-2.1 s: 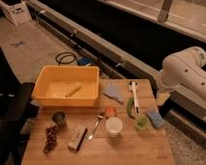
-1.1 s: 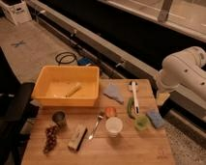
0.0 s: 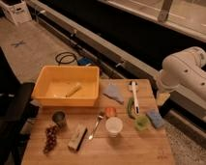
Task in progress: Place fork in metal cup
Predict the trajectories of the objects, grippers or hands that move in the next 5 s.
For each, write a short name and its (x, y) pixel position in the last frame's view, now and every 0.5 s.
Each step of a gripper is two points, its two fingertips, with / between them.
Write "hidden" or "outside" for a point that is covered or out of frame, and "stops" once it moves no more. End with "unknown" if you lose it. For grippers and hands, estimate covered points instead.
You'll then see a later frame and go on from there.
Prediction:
robot's right gripper: (157, 105)/(154, 81) (150, 105)/(142, 82) (132, 105)/(118, 85) (116, 109)/(98, 93) (113, 113)/(93, 97) (108, 112)/(89, 98) (103, 116)/(85, 102) (100, 120)/(82, 107) (99, 121)/(81, 108) (101, 123)/(85, 109) (104, 123)/(89, 109)

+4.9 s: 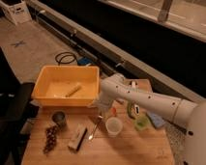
metal fork: (97, 125) (97, 125) (97, 125) (97, 125) (97, 126) (97, 127) (95, 126) (94, 125) (93, 121) (93, 116) (91, 108)
red apple: (110, 112) (110, 112) (113, 112) (116, 112) (118, 111) stops
robot's right gripper: (104, 123)/(89, 109) (102, 123)/(87, 109) (105, 123)/(90, 110) (112, 124)/(97, 111) (108, 121)/(99, 113) (105, 117)/(103, 116) (103, 117)/(102, 116) (102, 116)/(101, 115) (99, 110)/(98, 109) (98, 107)/(97, 106) (98, 101)/(97, 100)

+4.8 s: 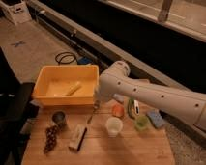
metal fork: (93, 112) (89, 101) (80, 93) (70, 92) (67, 96) (62, 99) (57, 103) (57, 106) (57, 107) (59, 109) (61, 112)
robot's right gripper: (98, 104)/(97, 103) (95, 94)/(94, 93) (86, 86)/(85, 85) (74, 85)/(73, 84) (67, 88)/(66, 88) (64, 90)/(62, 89) (60, 96)/(59, 95) (59, 101)/(58, 100) (60, 101)/(58, 100) (62, 102)/(61, 101) (64, 106)/(62, 105)

